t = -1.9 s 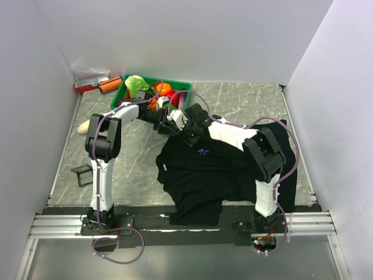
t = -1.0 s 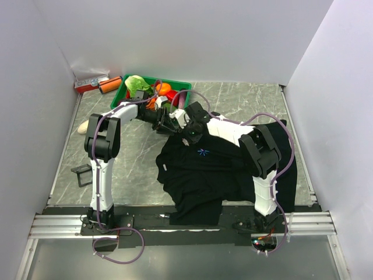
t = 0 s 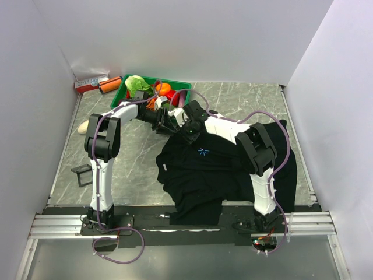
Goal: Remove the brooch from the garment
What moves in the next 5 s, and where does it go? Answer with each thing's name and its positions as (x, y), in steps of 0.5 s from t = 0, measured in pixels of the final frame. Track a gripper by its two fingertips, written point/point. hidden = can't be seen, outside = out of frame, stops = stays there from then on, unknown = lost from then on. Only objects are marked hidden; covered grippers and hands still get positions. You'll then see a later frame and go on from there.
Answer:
small silver brooch: hidden hidden (190, 136) (189, 134) (191, 128) (191, 124) (194, 119) (192, 120) (193, 121) stops
robot's left gripper: (173, 134)/(176, 132) (173, 134)/(176, 132) (173, 134)/(176, 132) (177, 126)/(179, 123) (183, 121)/(185, 119) (185, 134)/(187, 133) (182, 123)/(187, 126) (191, 127)/(194, 129) (194, 129)/(194, 129) (192, 127)/(192, 127) (190, 126)/(191, 126)
robot's right gripper: (185, 143)/(188, 140) (188, 142)/(189, 141) (192, 139)/(192, 139) (193, 137)/(193, 137) (193, 132)/(193, 132) (193, 125)/(193, 125) (196, 120)/(196, 120) (195, 121)/(195, 121) (195, 121)/(195, 121) (195, 122)/(195, 122) (196, 125)/(196, 125)

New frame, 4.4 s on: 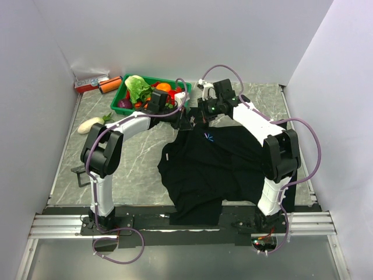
small silver brooch: (192, 121) (193, 123) (193, 125) (194, 130) (193, 134) (195, 139) (198, 146) (202, 152) stops
robot's left gripper: (192, 128)/(192, 128) (190, 126)/(191, 127) (190, 128)/(190, 128) (190, 127)/(190, 127) (187, 121)/(191, 125) (191, 129)/(193, 134) (196, 137)/(198, 141) (200, 134)/(203, 139) (202, 143)/(203, 149) (205, 144)/(206, 150) (204, 143)/(206, 150)
robot's right gripper: (195, 122)/(195, 122) (195, 124)/(195, 124) (195, 127)/(195, 127) (194, 131)/(194, 131) (195, 134)/(195, 134) (196, 136)/(196, 136) (199, 144)/(199, 144) (204, 151)/(204, 151) stops

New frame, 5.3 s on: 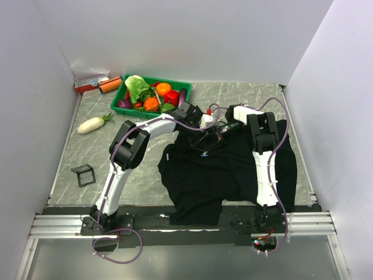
small silver brooch: (204, 154) (204, 154) (204, 154) (204, 154) (204, 154) (204, 153) (204, 153) (205, 153) (207, 153) (214, 155) (216, 146)
robot's left gripper: (204, 143)/(205, 150) (204, 143)/(205, 151) (204, 144)/(205, 151) (203, 142)/(205, 149) (200, 143)/(202, 151) (202, 143)/(204, 151) (202, 143)/(204, 150) (201, 142)/(204, 148) (192, 120)/(196, 126) (199, 135)/(202, 143) (211, 139)/(214, 147)
robot's right gripper: (206, 151)/(206, 151) (205, 151)/(205, 151) (205, 151)/(205, 151) (205, 151)/(205, 151) (205, 151)/(205, 151) (205, 151)/(205, 151) (205, 151)/(205, 151) (206, 151)/(206, 151) (209, 152)/(209, 152) (216, 154)/(216, 154) (218, 144)/(218, 144)

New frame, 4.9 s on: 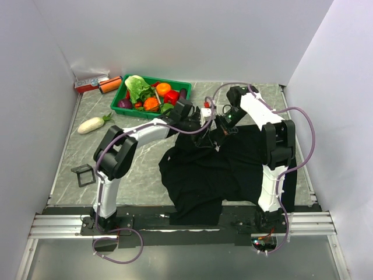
small silver brooch: (217, 147) (214, 138) (213, 137) (212, 138) (210, 142) (207, 159) stops
robot's left gripper: (211, 137)/(213, 146) (213, 145)/(213, 148) (212, 147)/(212, 147) (208, 141)/(208, 142) (205, 138)/(206, 142) (205, 146)/(207, 152) (209, 152)/(210, 161) (207, 151)/(208, 158) stops
robot's right gripper: (218, 145)/(218, 145) (216, 136)/(216, 136) (215, 136)/(215, 136) (214, 137)/(214, 137) (212, 141)/(212, 141) (209, 159)/(209, 159) stops

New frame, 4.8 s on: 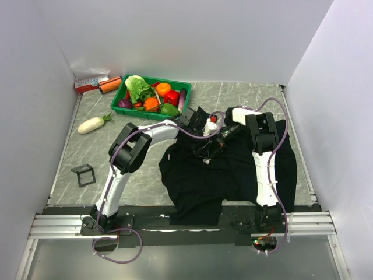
small silver brooch: (206, 161) (206, 161) (208, 160) (209, 159) (208, 159) (208, 159) (213, 157) (219, 154) (214, 135) (204, 113) (196, 111)
robot's left gripper: (207, 151)/(208, 158) (207, 151)/(208, 158) (208, 151)/(209, 159) (208, 148)/(211, 157) (207, 149)/(210, 157) (207, 148)/(209, 157) (205, 136)/(208, 142) (202, 139)/(205, 145) (181, 110)/(187, 116) (177, 112)/(181, 119) (191, 118)/(191, 125)
robot's right gripper: (209, 159)/(209, 159) (209, 159)/(209, 159) (209, 159)/(209, 159) (211, 158)/(211, 158) (210, 157)/(210, 157) (210, 157)/(210, 157) (214, 157)/(214, 157) (224, 156)/(224, 156) (215, 129)/(215, 129) (205, 109)/(205, 109) (199, 110)/(199, 110)

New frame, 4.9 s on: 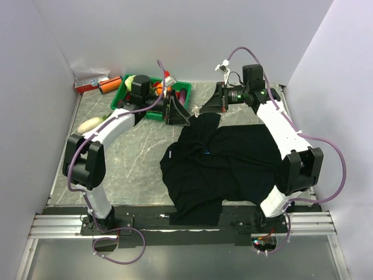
small silver brooch: (196, 111) (194, 113) (195, 117) stops
robot's left gripper: (189, 116)/(189, 123) (193, 117)/(191, 122) (196, 120)/(194, 122) (197, 121)/(196, 123) (197, 122)/(197, 123) (197, 122)/(197, 123) (197, 122)/(196, 122) (197, 123)/(196, 123) (195, 123)/(195, 123) (195, 122)/(195, 122) (194, 120)/(192, 122)
robot's right gripper: (200, 110)/(200, 110) (197, 112)/(197, 112) (197, 117)/(197, 117) (197, 117)/(197, 117) (196, 118)/(196, 118) stops

